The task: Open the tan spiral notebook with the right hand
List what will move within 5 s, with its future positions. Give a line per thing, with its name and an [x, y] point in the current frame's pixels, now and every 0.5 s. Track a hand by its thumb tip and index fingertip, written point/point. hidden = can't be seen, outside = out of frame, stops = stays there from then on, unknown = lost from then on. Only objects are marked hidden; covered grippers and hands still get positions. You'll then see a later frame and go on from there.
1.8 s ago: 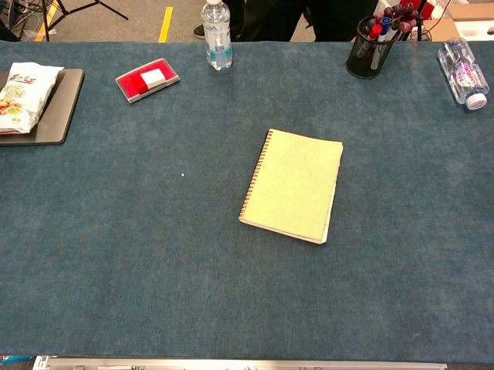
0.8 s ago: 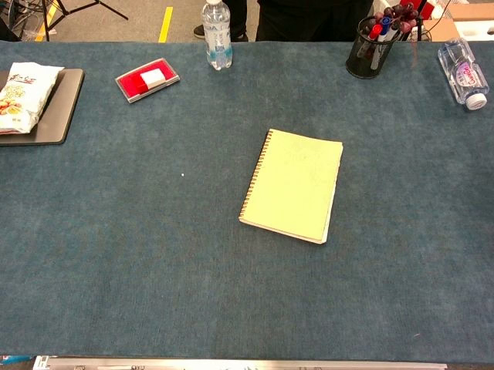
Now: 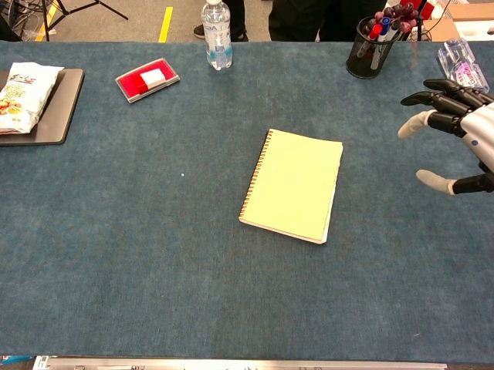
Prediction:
white and black robot hand: [418, 174]/[400, 136] [401, 190]/[376, 142] [380, 201]/[350, 147] [357, 206]/[326, 152] [344, 208]/[313, 156] [338, 208]/[307, 158] [335, 205]/[305, 154] [332, 201]/[303, 148] [327, 193]/[301, 143] [325, 190]/[301, 143] [327, 187]/[305, 150]

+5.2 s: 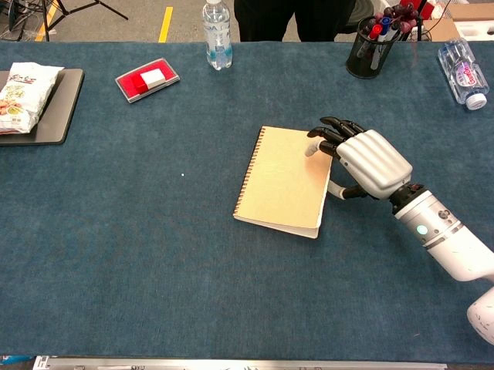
tan spiral notebook: [286, 181] [286, 181] [290, 183] [316, 189] [370, 213] [394, 227] [387, 218] [366, 206] [356, 210] stops
white and black robot hand: [327, 183]/[307, 154] [328, 178]/[314, 164] [331, 173]/[320, 166] [355, 168]/[343, 161] [401, 170]/[391, 166] [406, 164]/[395, 162] [384, 149]/[374, 148] [359, 149]/[330, 113] [349, 154]/[321, 88] [372, 160]/[343, 98] [460, 173]/[435, 104]

